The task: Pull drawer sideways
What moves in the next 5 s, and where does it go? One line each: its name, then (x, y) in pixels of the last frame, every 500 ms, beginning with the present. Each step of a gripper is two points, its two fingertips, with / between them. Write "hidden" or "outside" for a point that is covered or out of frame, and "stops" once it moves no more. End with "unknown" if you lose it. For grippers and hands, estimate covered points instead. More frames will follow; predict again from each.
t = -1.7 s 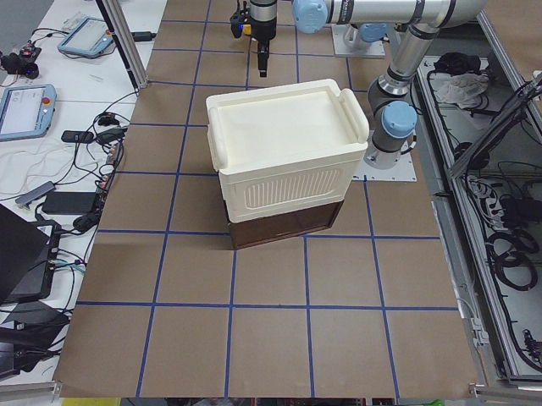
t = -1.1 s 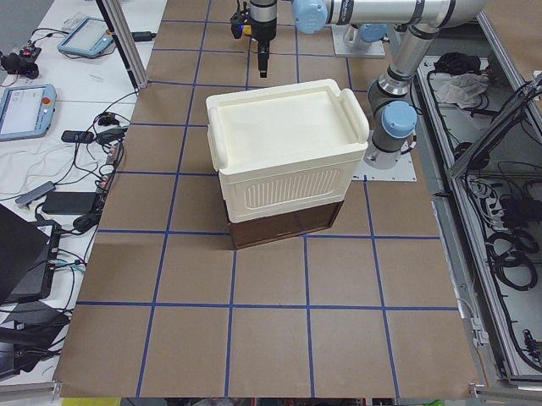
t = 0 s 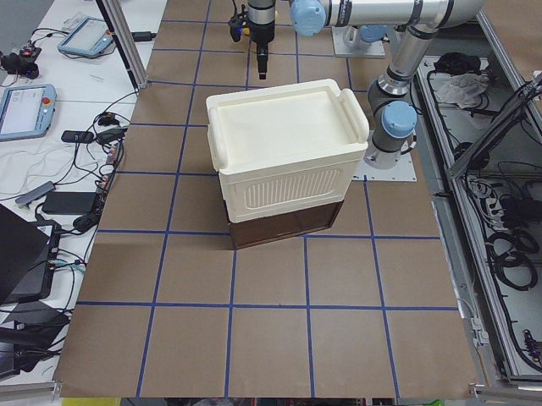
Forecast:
robot gripper: (263, 79)/(262, 71) (263, 82)/(262, 74) (261, 86)/(261, 79) (260, 92)/(259, 84) (258, 97)/(257, 90) (255, 107)/(254, 99) (252, 117)/(251, 109) (250, 122)/(249, 115) (248, 128)/(247, 120) (248, 130)/(247, 123) (247, 133)/(247, 125)

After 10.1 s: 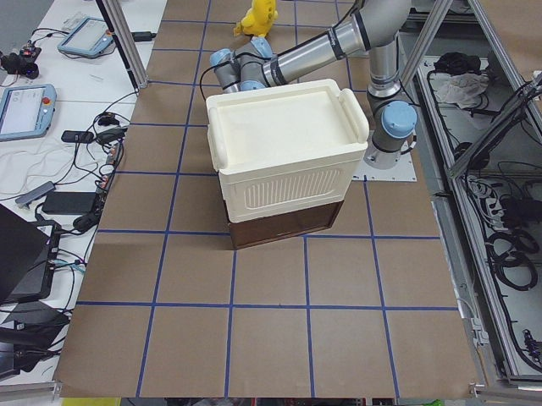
robot gripper: (249, 134)/(248, 130) (249, 132)/(248, 129) (249, 131)/(248, 128) (249, 129)/(248, 126) (249, 127)/(248, 123) (249, 124)/(248, 121) (249, 122)/(248, 119) (249, 119)/(248, 116) (249, 117)/(248, 114) (249, 114)/(248, 111) (249, 112)/(248, 109)

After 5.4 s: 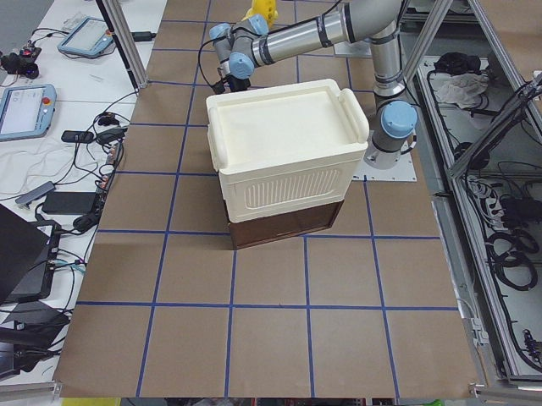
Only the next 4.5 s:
robot gripper: (249, 110)/(248, 107) (249, 108)/(248, 103) (248, 106)/(248, 100) (248, 103)/(247, 97) (247, 95)/(246, 88) (246, 86)/(245, 78) (243, 68)/(242, 61) (246, 67)/(245, 59) (249, 67)/(248, 59) (252, 67)/(251, 59)

